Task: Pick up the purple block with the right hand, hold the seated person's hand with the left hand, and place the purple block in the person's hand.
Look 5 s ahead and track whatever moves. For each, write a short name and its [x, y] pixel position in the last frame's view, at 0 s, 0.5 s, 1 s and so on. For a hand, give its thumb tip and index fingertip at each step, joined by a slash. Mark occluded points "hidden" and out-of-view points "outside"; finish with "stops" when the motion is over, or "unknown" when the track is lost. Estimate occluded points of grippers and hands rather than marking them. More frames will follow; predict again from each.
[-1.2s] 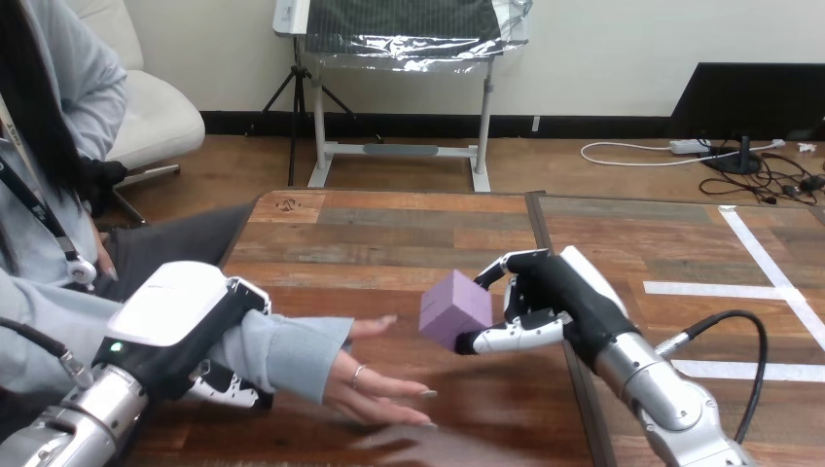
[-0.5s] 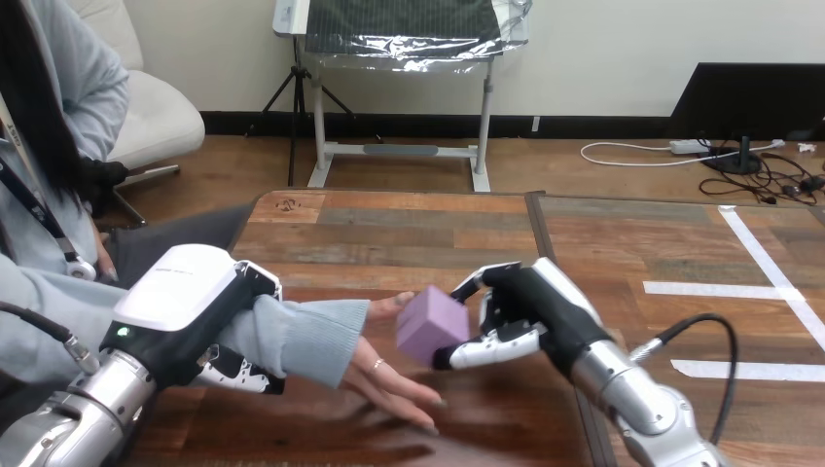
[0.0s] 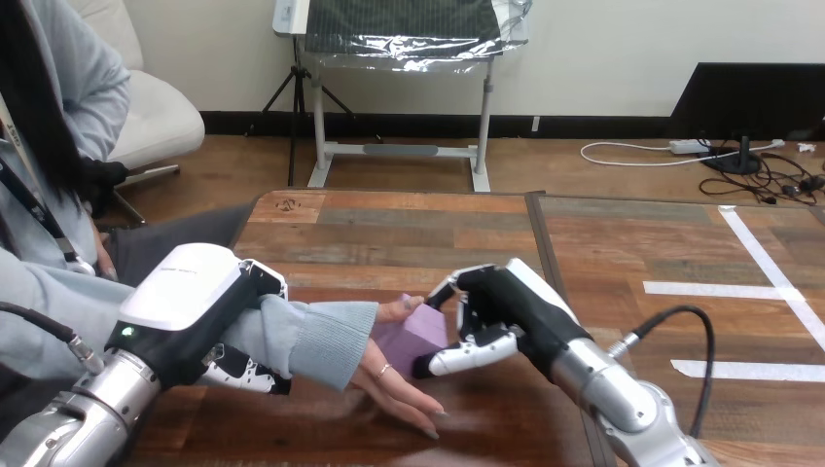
purple block: [411, 339] [400, 329] [399, 328] [398, 326] [400, 324] [402, 323] [405, 324] [407, 328] [406, 329] [406, 321] [397, 317]
left robot hand: [286, 387]/[284, 307] [290, 384]/[286, 302] [292, 383]/[289, 301] [295, 381]/[291, 299] [296, 381]/[292, 298] [298, 381]/[293, 297] [300, 380]/[295, 297] [303, 380]/[304, 298] [311, 377]/[322, 291] [327, 367]/[347, 269] [338, 372]/[359, 248]
right robot hand: [414, 369]/[428, 303] [401, 365]/[412, 301] [399, 363]/[411, 298] [399, 360]/[409, 296] [401, 358]/[409, 293] [404, 357]/[412, 291] [406, 358]/[416, 292] [409, 362]/[419, 297] [407, 357]/[420, 299] [404, 334]/[414, 287] [414, 314]/[427, 263]
person's hand with ring: [423, 299]/[443, 412] [424, 310]/[450, 413] [420, 314]/[451, 413] [418, 316]/[451, 413] [419, 314]/[453, 412] [421, 312]/[455, 411] [423, 312]/[456, 409] [425, 317]/[454, 410] [425, 315]/[454, 406] [424, 304]/[452, 394] [412, 302]/[443, 377]

